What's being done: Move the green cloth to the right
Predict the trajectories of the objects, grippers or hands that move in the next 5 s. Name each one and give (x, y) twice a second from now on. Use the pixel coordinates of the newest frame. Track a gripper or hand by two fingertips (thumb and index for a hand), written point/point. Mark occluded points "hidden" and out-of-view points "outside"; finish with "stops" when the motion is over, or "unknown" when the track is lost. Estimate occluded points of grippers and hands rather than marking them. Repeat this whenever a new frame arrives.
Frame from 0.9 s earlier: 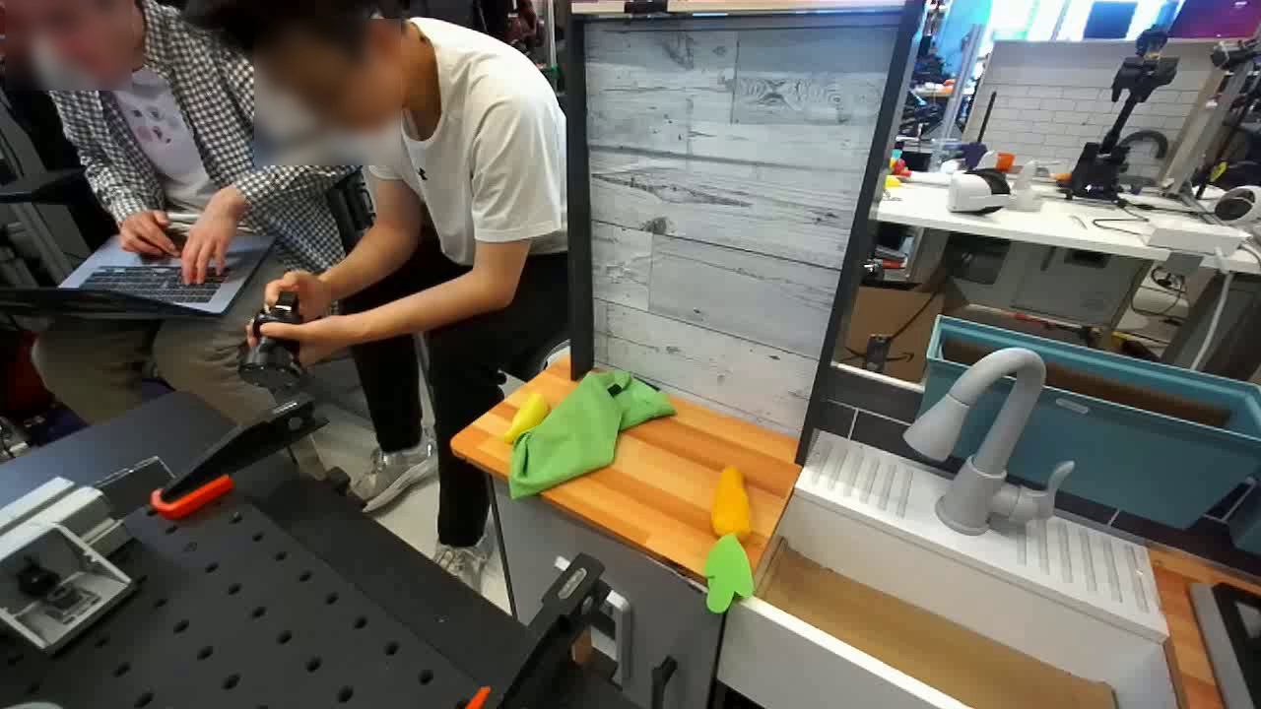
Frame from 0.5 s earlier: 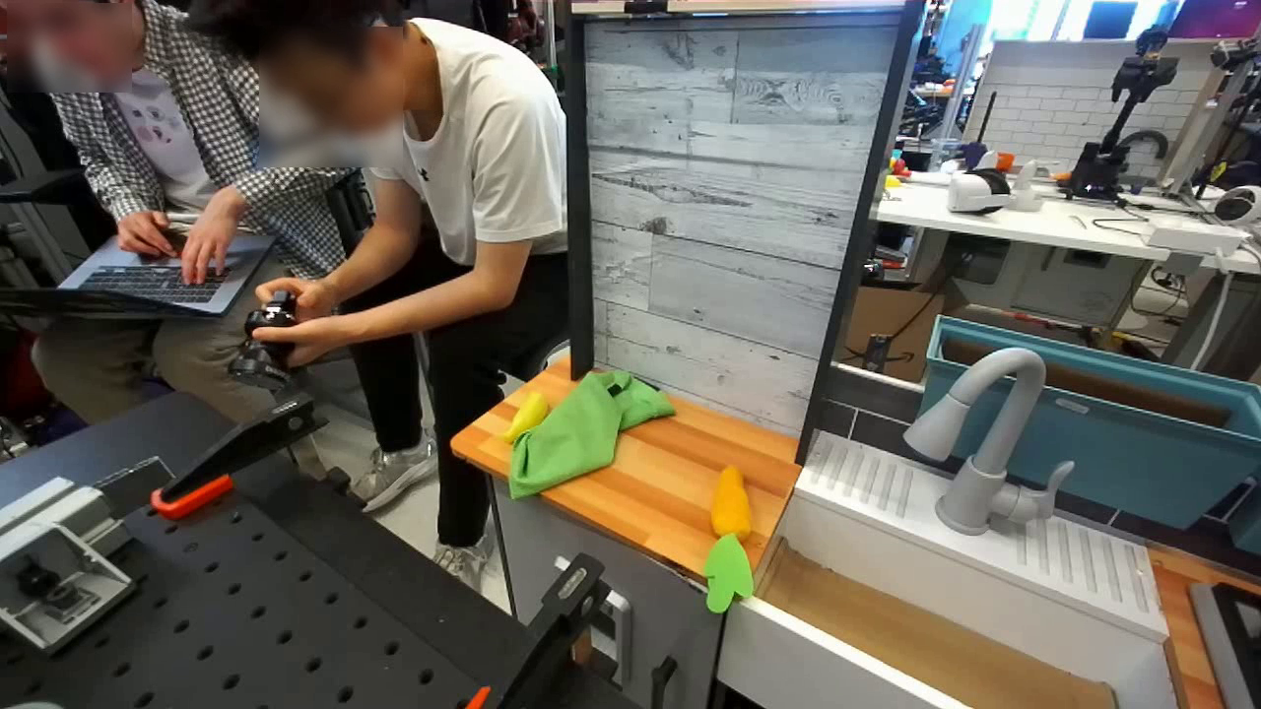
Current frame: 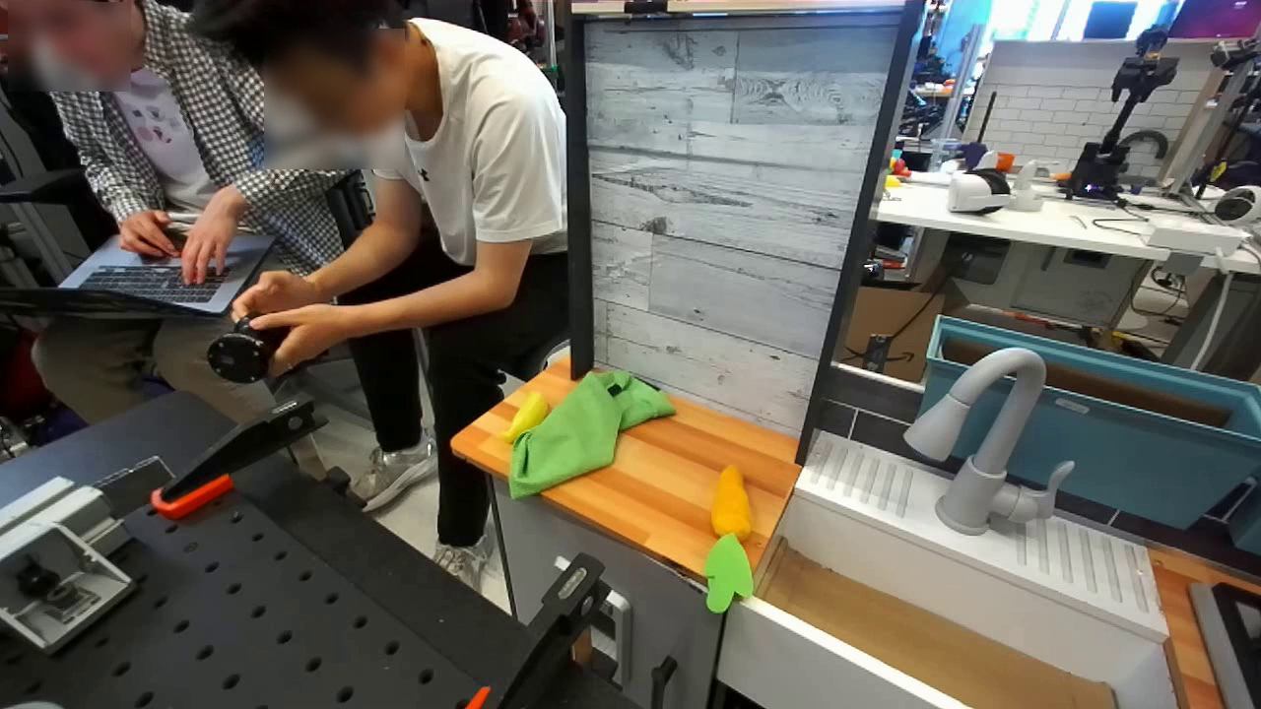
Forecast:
green cloth: (581, 431) (581, 431) (581, 431) (581, 431) (581, 431) (581, 431) (581, 431) (583, 431) (593, 433) (613, 438) (634, 443)
black camera: (248, 351) (241, 332) (245, 314) (250, 298) (250, 299) (250, 303) (248, 313) (248, 324) (250, 335) (255, 338) (260, 340)
black robot gripper: outside (560, 118)/(495, 53) (585, 240)/(542, 185) (589, 323)/(556, 279) (604, 380)/(574, 344) (607, 420)/(579, 386) (603, 439)/(586, 410) (604, 445)/(595, 430) (611, 451)/(605, 442) (633, 460)/(628, 450) (655, 469)/(651, 459)
hand of person in white shirt on the left: (256, 301)/(233, 315) (264, 240)/(207, 273) (224, 248)/(188, 271) (262, 264)/(222, 274) (290, 250)/(247, 262) (298, 255)/(261, 269) (309, 241)/(282, 259) (322, 247)/(296, 263) (337, 262)/(315, 273) (320, 276)/(299, 284) (304, 290)/(282, 295)
hand of person in white shirt on the right: (252, 323)/(266, 370) (250, 312)/(253, 357) (263, 302)/(244, 333) (268, 293)/(245, 313) (276, 293)/(256, 329) (275, 306)/(254, 332) (272, 312)/(253, 344) (273, 317)/(257, 350) (274, 325)/(263, 359) (267, 324)/(268, 360) (261, 323)/(272, 362)

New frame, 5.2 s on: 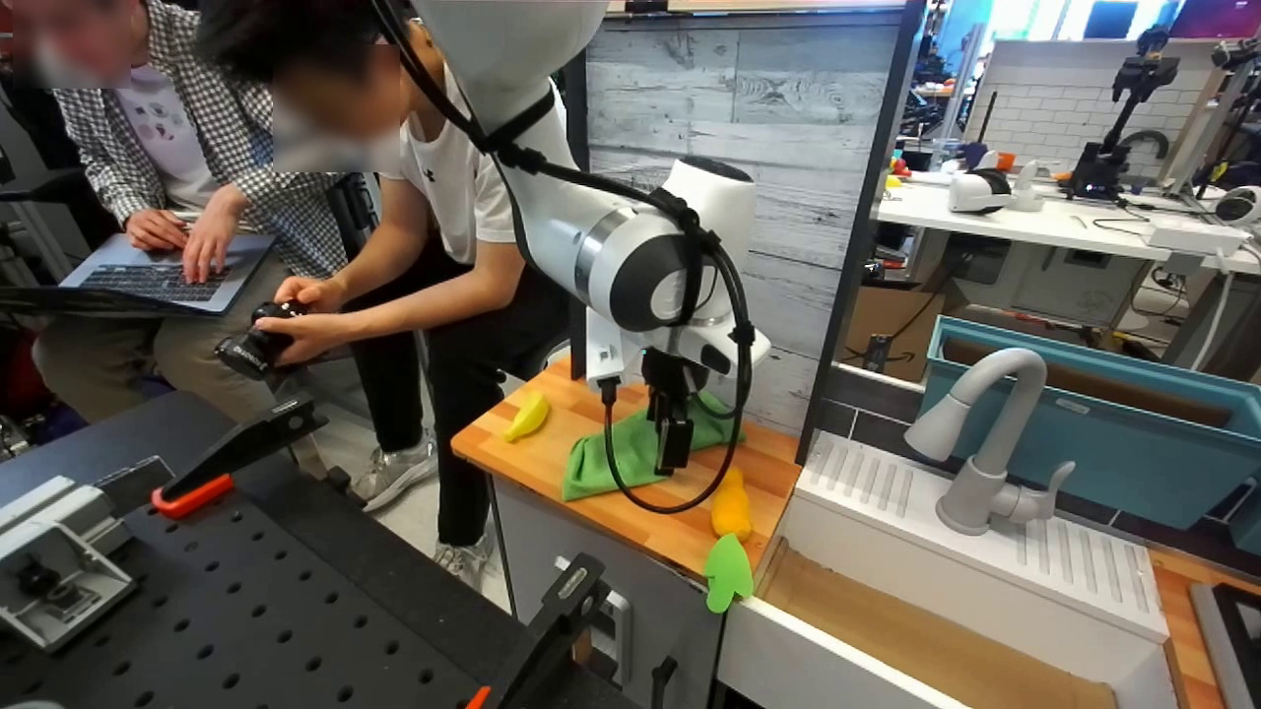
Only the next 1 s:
black robot gripper: (664, 473)/(660, 463) (681, 483)/(677, 469) (687, 475)/(682, 442)

